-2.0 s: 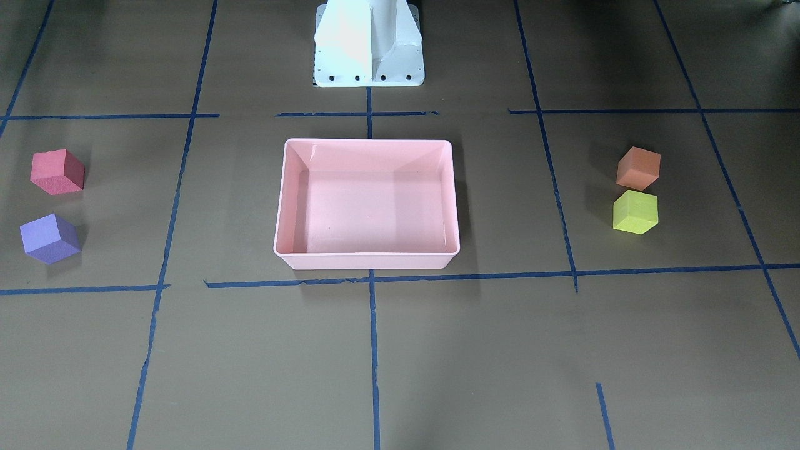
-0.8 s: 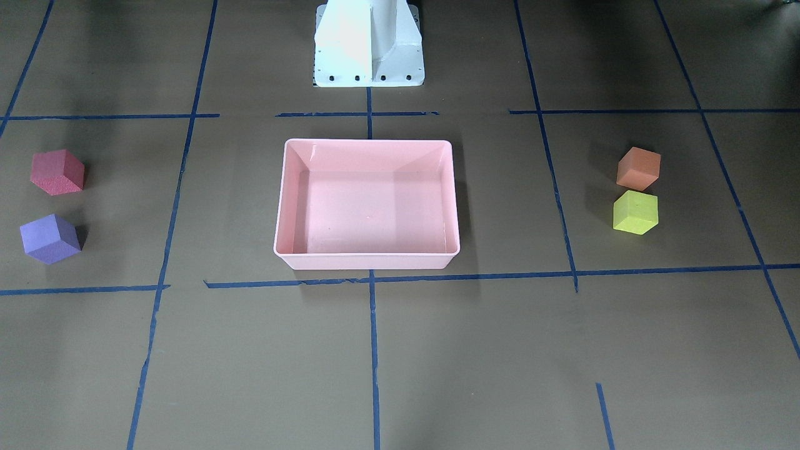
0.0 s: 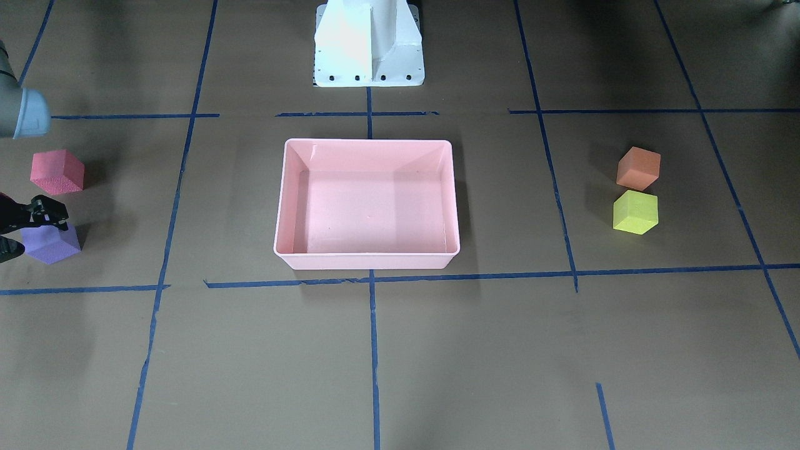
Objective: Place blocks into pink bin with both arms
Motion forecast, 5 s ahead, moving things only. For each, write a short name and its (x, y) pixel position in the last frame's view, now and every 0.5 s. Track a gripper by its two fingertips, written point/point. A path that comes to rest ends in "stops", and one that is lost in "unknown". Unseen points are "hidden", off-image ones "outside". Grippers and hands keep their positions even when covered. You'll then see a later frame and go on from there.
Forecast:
purple block: (51, 239) (62, 244) (138, 254) (224, 246) (328, 204) (351, 200) (335, 215) (318, 230) (312, 235) stops
robot's left gripper: outside outside outside outside outside/(786, 93) (782, 133)/(733, 117) (740, 182)/(693, 168) (686, 210)/(643, 200) (658, 213)/(617, 204) (648, 218)/(608, 209) (629, 219)/(603, 213)
robot's right gripper: (66, 226)/(17, 244) (74, 233)/(42, 245) (147, 254)/(116, 263) (261, 243)/(229, 244) (364, 195)/(333, 191) (387, 183)/(338, 176) (330, 186)/(277, 185) (271, 187)/(215, 190) (261, 187)/(206, 190) (258, 188)/(202, 190) (247, 187)/(190, 192)

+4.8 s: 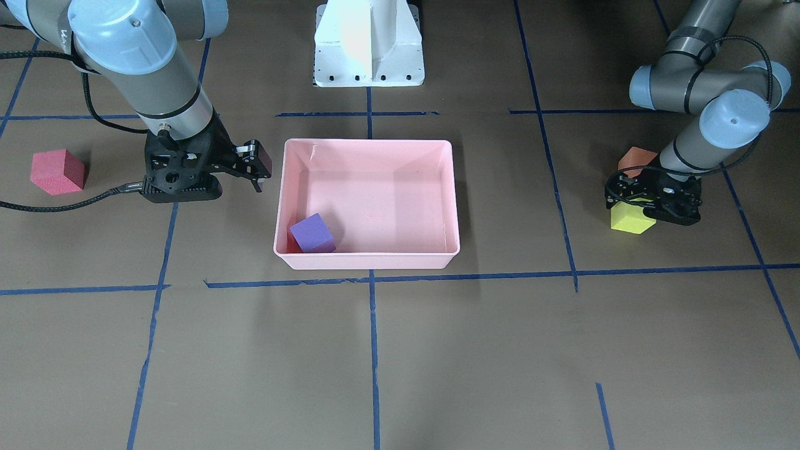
yellow block: (632, 212) (602, 209) (571, 205) (484, 196) (398, 188) (367, 186) stops
pinkish-red block: (58, 172) (58, 172) (58, 172) (58, 172) (58, 172) (58, 172) (58, 172) (59, 172) (75, 177) (153, 178) (253, 178)
robot's left gripper: (634, 220)/(605, 214) (617, 217)/(592, 211) (573, 209)/(546, 206) (476, 177)/(447, 176) (442, 162)/(395, 162) (440, 159)/(393, 159) (441, 158)/(393, 158) (443, 159)/(395, 159) (447, 157)/(400, 157) (479, 163)/(432, 156) (542, 181)/(495, 167)
robot's right gripper: (255, 188)/(199, 192) (204, 181)/(146, 190) (90, 161)/(29, 178) (16, 132)/outside (11, 138)/outside (54, 158)/(5, 166) (68, 165)/(21, 173) (78, 166)/(35, 174) (97, 176)/(67, 183) (172, 192)/(140, 197) (273, 169)/(239, 169)

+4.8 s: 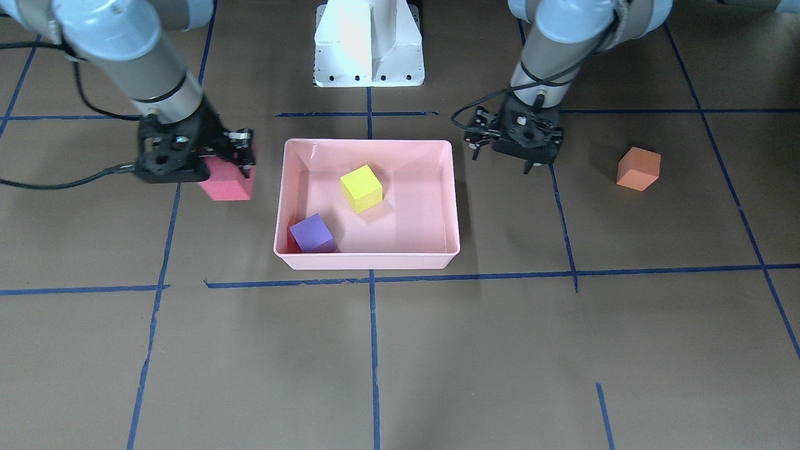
pinkish-red block: (226, 177) (306, 179) (350, 204) (376, 239) stops
orange block: (639, 169) (639, 169) (639, 169) (639, 169) (639, 169) (639, 169) (641, 169) (642, 169) (641, 168) (633, 162) (596, 151)
robot's left gripper: (518, 176)/(471, 164) (582, 182)/(537, 166) (635, 158)/(593, 144) (651, 158)/(610, 146) (659, 163)/(617, 153) (660, 170)/(619, 162) (661, 177)/(620, 169) (659, 182)/(621, 175) (649, 182)/(624, 177) (638, 173)/(614, 168) (607, 162)/(581, 157)
robot's right gripper: (242, 175)/(208, 176) (332, 172)/(298, 170) (372, 178)/(321, 174) (369, 179)/(319, 175) (365, 178)/(315, 175) (360, 178)/(310, 174) (356, 180)/(306, 176) (344, 173)/(293, 171) (300, 191)/(246, 192) (192, 214)/(132, 224) (39, 211)/outside

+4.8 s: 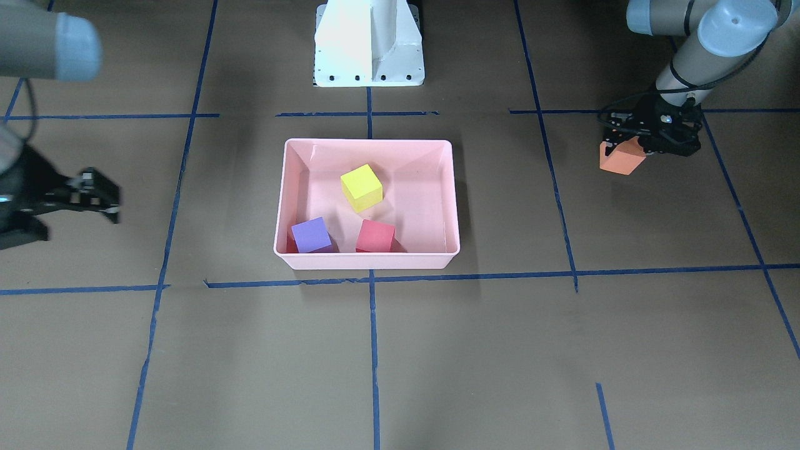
orange block: (621, 153) (546, 149) (470, 145) (438, 168) (427, 204) (420, 228) stops
robot's left gripper: (623, 164)/(598, 158) (558, 153)/(530, 150) (468, 147)/(440, 147) (440, 161)/(411, 161) (463, 162)/(414, 161) (562, 184)/(511, 174) (742, 180)/(687, 167) outside/(770, 134) outside/(778, 125) outside/(777, 122) outside/(775, 121)
robot's right gripper: (92, 217)/(27, 235) outside outside outside outside outside outside stops

